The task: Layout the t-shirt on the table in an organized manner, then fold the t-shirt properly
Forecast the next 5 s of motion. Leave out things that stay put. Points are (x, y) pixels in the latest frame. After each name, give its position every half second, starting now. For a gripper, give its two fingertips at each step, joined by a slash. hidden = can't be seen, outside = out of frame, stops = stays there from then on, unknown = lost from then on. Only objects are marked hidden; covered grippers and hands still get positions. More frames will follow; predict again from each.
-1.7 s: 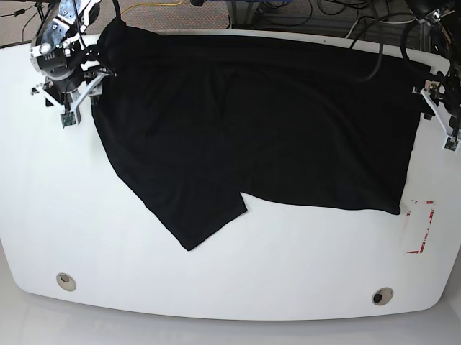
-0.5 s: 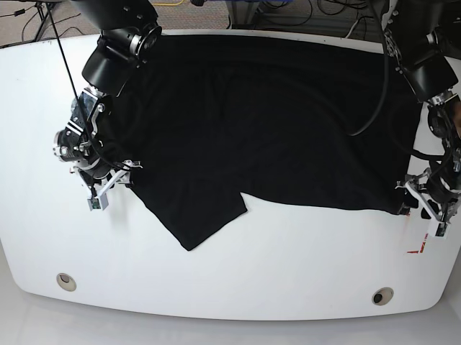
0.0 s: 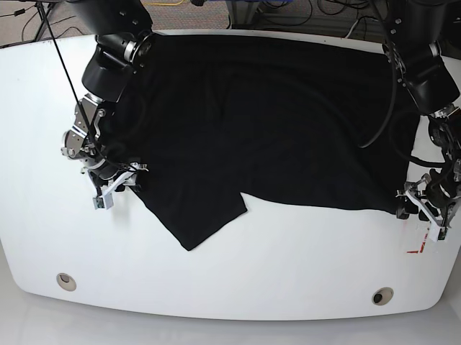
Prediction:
black t-shirt: (249, 124) (249, 124) (250, 124) (250, 123) (250, 123) (249, 122) (246, 123) (243, 124) (243, 116) (239, 105) (232, 97)
robot's left gripper: (420, 222)/(401, 220) (421, 211)/(403, 212) (417, 213)/(401, 218) (406, 206)/(390, 210) (403, 202)/(392, 205) (389, 204)/(388, 204) (394, 206)/(393, 206) (399, 201)/(398, 201) (409, 185)/(408, 184) (403, 154)/(402, 154) (407, 135)/(406, 134)
robot's right gripper: (142, 189)/(125, 188) (158, 186)/(155, 186) (156, 185)/(155, 185) (156, 185)/(155, 185) (156, 185)/(155, 185) (152, 183)/(151, 184) (134, 194)/(133, 195) (120, 191)/(119, 191) (106, 171)/(105, 172) (108, 132)/(107, 133) (110, 117)/(109, 117)

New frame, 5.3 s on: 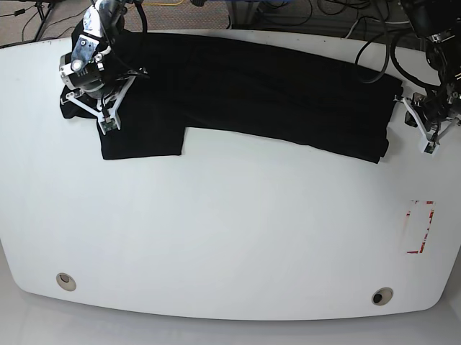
black t-shirt: (227, 94) (227, 94) (227, 94) (227, 94) (229, 102) (235, 107) (240, 113) (243, 115) stops
robot's left gripper: (408, 126)/(407, 126) (414, 131)/(402, 126) (407, 179)/(391, 173) (371, 158)/(356, 152) (383, 152)/(369, 147) (400, 148)/(386, 145) (406, 148)/(392, 144) (413, 167)/(398, 162) (416, 171)/(400, 166) stops
robot's right gripper: (115, 100)/(114, 101) (129, 88)/(106, 94) (122, 111)/(99, 115) (130, 107)/(110, 110) (132, 118)/(121, 119) (149, 140)/(137, 142) (143, 170)/(114, 176) (151, 177)/(122, 180) (164, 182)/(137, 184) (184, 179)/(165, 184) (172, 180)/(172, 180)

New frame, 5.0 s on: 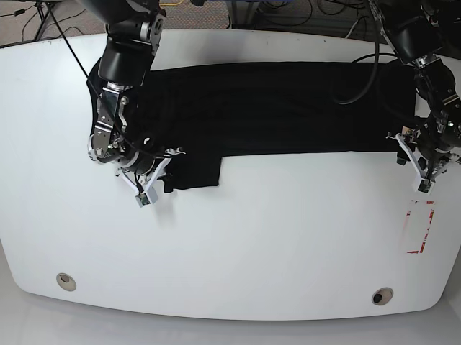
robot's left gripper: (415, 171)/(400, 166) (415, 171)/(400, 165) (415, 170)/(400, 165) (412, 163)/(397, 158) (416, 163)/(400, 157) (424, 145)/(409, 140) (424, 143)/(409, 138) (423, 143)/(408, 138) (420, 121)/(404, 116) (420, 122)/(405, 121) (426, 102)/(411, 104)
robot's right gripper: (172, 180)/(172, 180) (187, 175)/(187, 175) (193, 140)/(193, 141) (202, 105)/(199, 108) (211, 93)/(195, 113) (190, 100)/(177, 110) (225, 68)/(214, 80) (214, 72)/(204, 86) (168, 103)/(153, 113) (178, 104)/(163, 115) (182, 111)/(167, 120)

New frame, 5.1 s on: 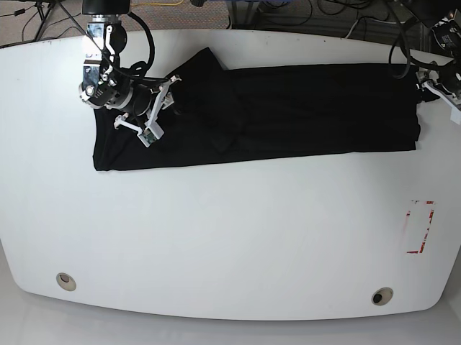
robot's left gripper: (429, 101)/(412, 105) (428, 105)/(413, 110) (409, 120)/(394, 122) (398, 120)/(394, 120) (408, 126)/(403, 124) (370, 137)/(365, 133) (376, 140)/(370, 136) (430, 136)/(406, 131) (420, 128)/(403, 130) (394, 130)/(377, 128) (399, 115)/(380, 109)
robot's right gripper: (182, 111)/(167, 120) (183, 110)/(168, 119) (184, 110)/(169, 120) (188, 110)/(173, 119) stops

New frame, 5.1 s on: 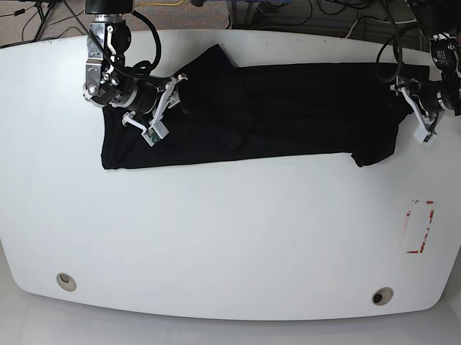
robot's left gripper: (400, 113)/(382, 107) (393, 110)/(390, 110) (389, 124)/(386, 123) (367, 131)/(362, 128) (420, 129)/(402, 124) (419, 112)/(400, 110) (416, 105)/(397, 105) (405, 105)/(389, 103) (388, 117)/(374, 114) (385, 125)/(371, 123) (378, 123)/(376, 123)

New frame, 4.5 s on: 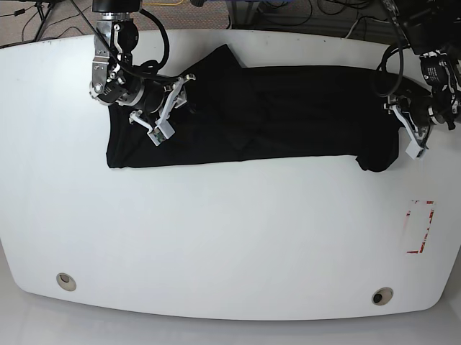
black t-shirt: (261, 112) (262, 112) (263, 111) (262, 112) (259, 117) (253, 119) (246, 118) (240, 117) (247, 118) (245, 117) (239, 117)
robot's left gripper: (385, 126)/(370, 123) (377, 123)/(376, 123) (379, 124)/(378, 124) (385, 123)/(383, 123) (386, 143)/(384, 143) (352, 145)/(350, 144) (326, 141)/(324, 140) (313, 147)/(312, 146) (344, 147)/(342, 146) (338, 146)/(336, 145) (315, 142)/(314, 140)

